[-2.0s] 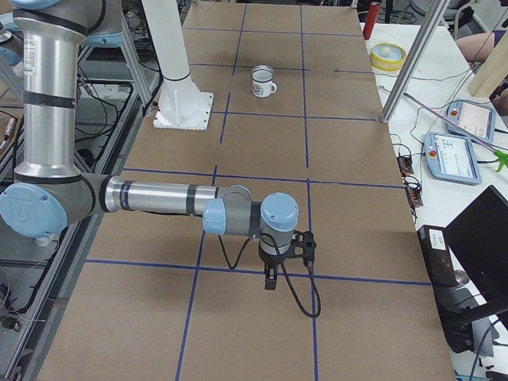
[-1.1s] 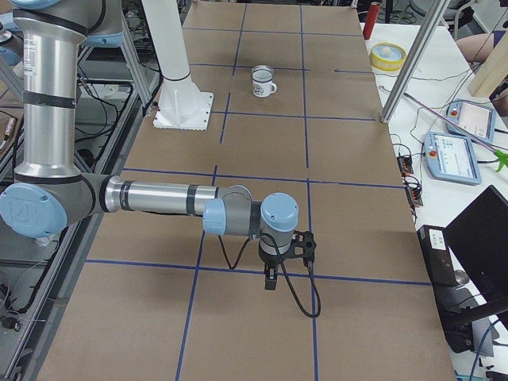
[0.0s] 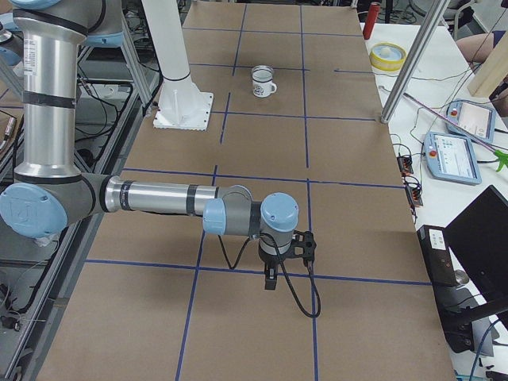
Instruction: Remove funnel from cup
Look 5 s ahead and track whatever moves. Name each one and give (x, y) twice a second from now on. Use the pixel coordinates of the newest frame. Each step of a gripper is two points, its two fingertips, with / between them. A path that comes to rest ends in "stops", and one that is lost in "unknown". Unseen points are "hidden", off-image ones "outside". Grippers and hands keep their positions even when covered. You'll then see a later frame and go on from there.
clear glass funnel: (263, 77) (263, 77) (263, 77) (263, 77) (263, 77) (261, 76) (268, 71) (283, 61) (297, 52) (315, 58) (333, 71)
robot's left gripper: outside (291, 14)/(295, 19) (284, 40)/(291, 47) (269, 64)/(278, 72) (260, 74)/(268, 83) (261, 78)/(266, 83) (263, 80)/(263, 81) (266, 66)/(266, 66) (297, 46)/(297, 46) (331, 56)/(331, 56) (338, 67)/(338, 67)

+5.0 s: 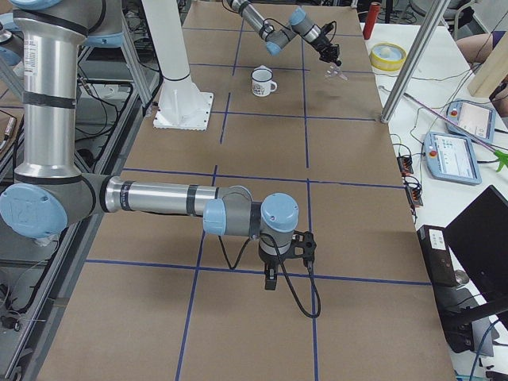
clear glass funnel: (334, 72) (332, 76) (329, 79) (325, 82) (322, 84) stops
robot's left gripper: (338, 68)/(338, 67) (337, 71)/(338, 71) (328, 77)/(328, 77) (323, 81)/(323, 80) (313, 76)/(321, 72) (290, 56)/(299, 57) (273, 51)/(282, 58) (268, 60)/(276, 68) (259, 67)/(265, 76) (257, 69)/(262, 76) (256, 67)/(261, 73)

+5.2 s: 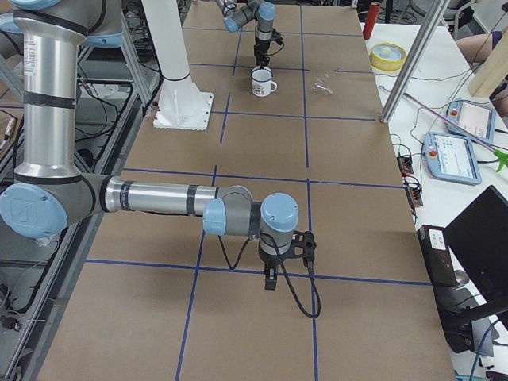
white lid with knob: (263, 72) (262, 72) (262, 72) (263, 72) (262, 72) (267, 65) (271, 58) (270, 60) (266, 67) (265, 70) (264, 71)
robot's left gripper: (256, 67)/(260, 73) (257, 69)/(260, 73) (258, 68)/(261, 72) (260, 67)/(263, 72) (260, 68)/(263, 71) (265, 56)/(269, 59) (272, 49)/(276, 52) (267, 59)/(271, 62) (263, 63)/(267, 67) stops

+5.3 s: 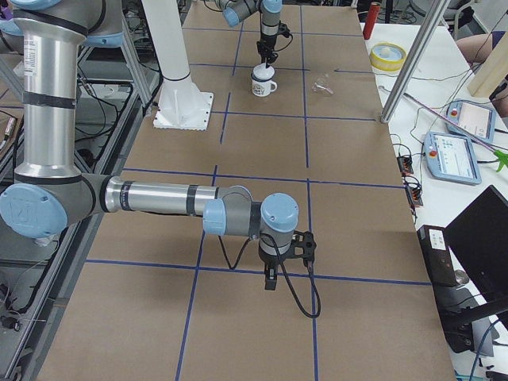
robot's left gripper: (262, 66)/(266, 70) (261, 67)/(265, 71) (259, 65)/(266, 71) (258, 63)/(268, 72) (259, 61)/(268, 71) (271, 50)/(279, 59) (292, 24)/(297, 33) outside/(299, 7) outside outside outside

